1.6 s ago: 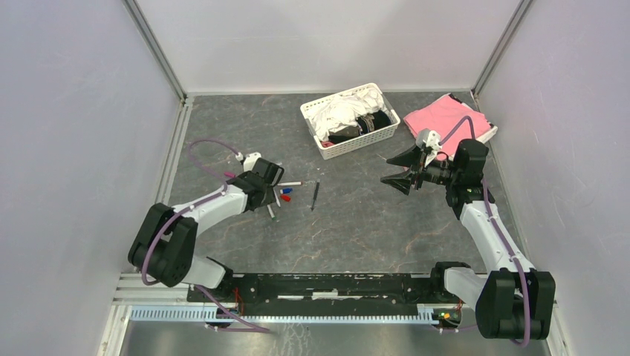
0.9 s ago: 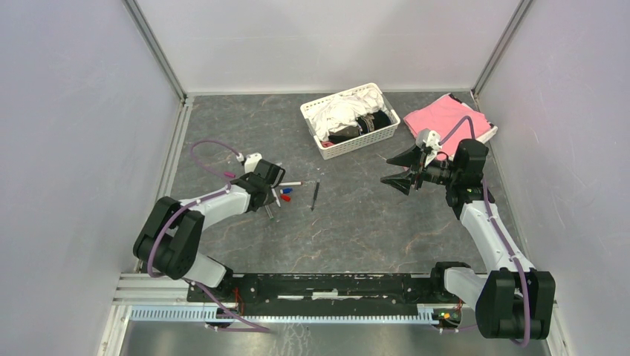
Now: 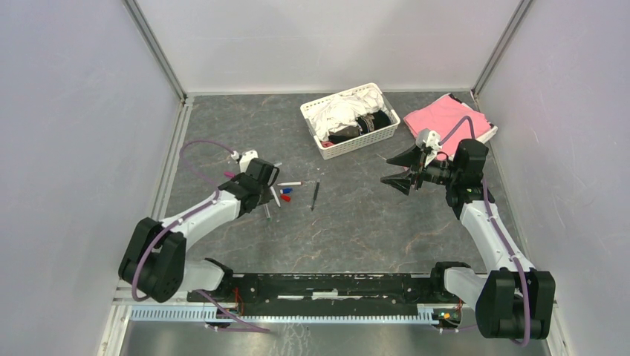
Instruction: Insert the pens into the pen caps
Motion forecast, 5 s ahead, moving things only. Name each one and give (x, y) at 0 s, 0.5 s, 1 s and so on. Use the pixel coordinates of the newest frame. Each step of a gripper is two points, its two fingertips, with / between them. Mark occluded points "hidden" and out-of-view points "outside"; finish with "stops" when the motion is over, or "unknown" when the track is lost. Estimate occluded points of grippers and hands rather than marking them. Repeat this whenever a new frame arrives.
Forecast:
white pen: (267, 208) (291, 202) (314, 197) (336, 192) (346, 189) (345, 187) (344, 189) (344, 193) stops
robot's left gripper: (262, 195)/(262, 195) (276, 191)/(276, 191) (309, 189)/(309, 189) (339, 184)/(339, 184) (347, 183)/(347, 183) (341, 182)/(347, 183) (324, 181)/(345, 188) (319, 172)/(334, 184) (314, 176)/(329, 187) (331, 185)/(340, 193) (345, 188)/(347, 190)
robot's right gripper: (381, 178)/(387, 161) (366, 193)/(369, 176) (346, 212)/(349, 196) (342, 205)/(346, 193) (340, 205)/(341, 201) (340, 204)/(340, 204) (339, 203)/(339, 203) (341, 209)/(341, 209) stops

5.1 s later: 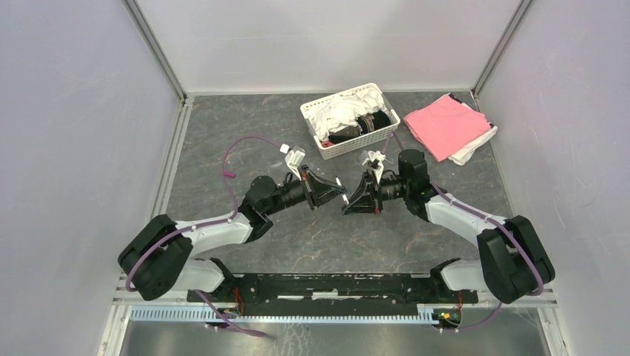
white pen: (344, 195) (348, 197) (350, 197) (352, 195) (354, 194) (356, 193) stops
robot's left gripper: (346, 188)/(346, 188) (349, 190)/(349, 190) (352, 190)/(352, 190) (343, 186)/(350, 192) (305, 179)/(325, 182) (283, 187)/(304, 186) (284, 183)/(297, 181) (282, 185)/(289, 184) stops
robot's right gripper: (342, 210)/(342, 210) (343, 212)/(341, 206) (342, 208)/(342, 206) (343, 206)/(343, 205) (347, 201)/(347, 200) stops

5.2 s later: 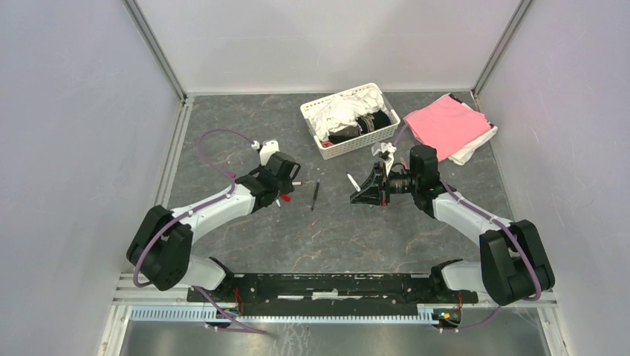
robot's left gripper: (280, 184)/(287, 182) (278, 184)/(285, 182) (274, 182)/(282, 180) (264, 164)/(286, 166) (269, 155)/(281, 163) (274, 158)/(281, 163) (273, 158)/(280, 163) (274, 161)/(280, 165) stops

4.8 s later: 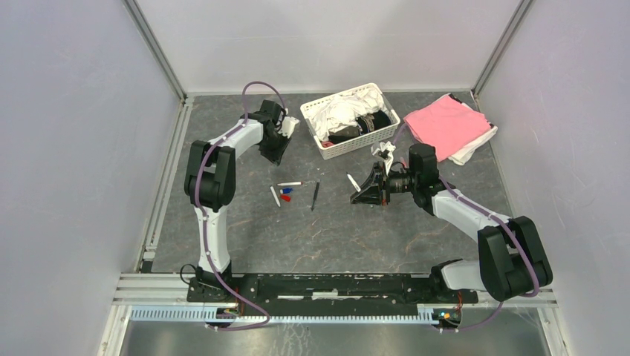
robot's left gripper: (276, 163)/(279, 164) (278, 163)/(280, 164) (278, 164)/(284, 167) (275, 160)/(284, 163) (302, 177)/(314, 180) (314, 191)/(323, 193) (315, 195)/(319, 196) (312, 205)/(312, 205) (321, 200)/(321, 200) (322, 201)/(322, 201) (313, 196)/(313, 196)

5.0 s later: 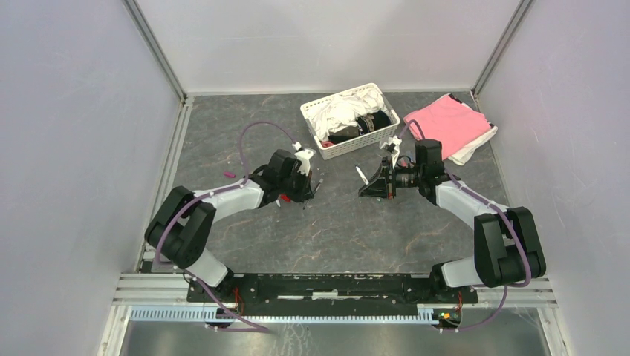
robot's left gripper: (312, 195)/(312, 195) (308, 197)/(310, 198) (306, 192)/(311, 194) (292, 168)/(307, 170) (283, 170)/(297, 171) (280, 171)/(293, 172) (277, 173)/(289, 173) (274, 175)/(286, 174) (270, 161)/(282, 162) (273, 163)/(281, 164) (278, 163)/(280, 164)

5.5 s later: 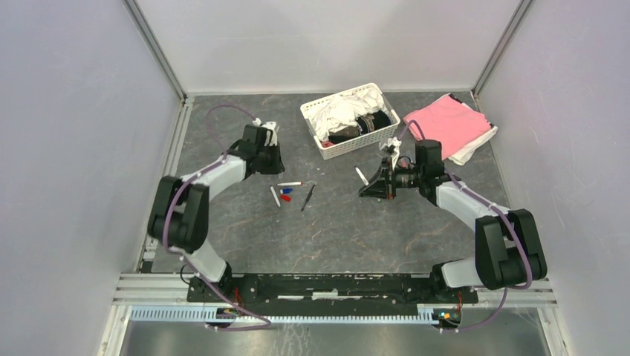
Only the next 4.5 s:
white pen: (367, 185) (351, 199) (345, 205) (345, 200) (345, 200) (345, 200) (345, 198) stops
clear pen cap: (281, 174) (301, 169) (323, 171) (332, 172) (334, 173) (336, 174) (336, 174) stops
robot's left gripper: (281, 169)/(283, 169) (299, 162)/(301, 162) (321, 164)/(321, 164) (331, 165)/(331, 165) (334, 167)/(335, 167) (335, 168)/(336, 168) (336, 168)/(337, 168) (339, 168)/(339, 168) (340, 172)/(341, 172) (341, 174)/(342, 175)
robot's right gripper: (359, 193)/(359, 192) (344, 208)/(344, 207) (336, 216)/(336, 215) (335, 209)/(335, 208) (335, 208)/(335, 207) (335, 209)/(335, 208) (335, 206)/(336, 206) stops

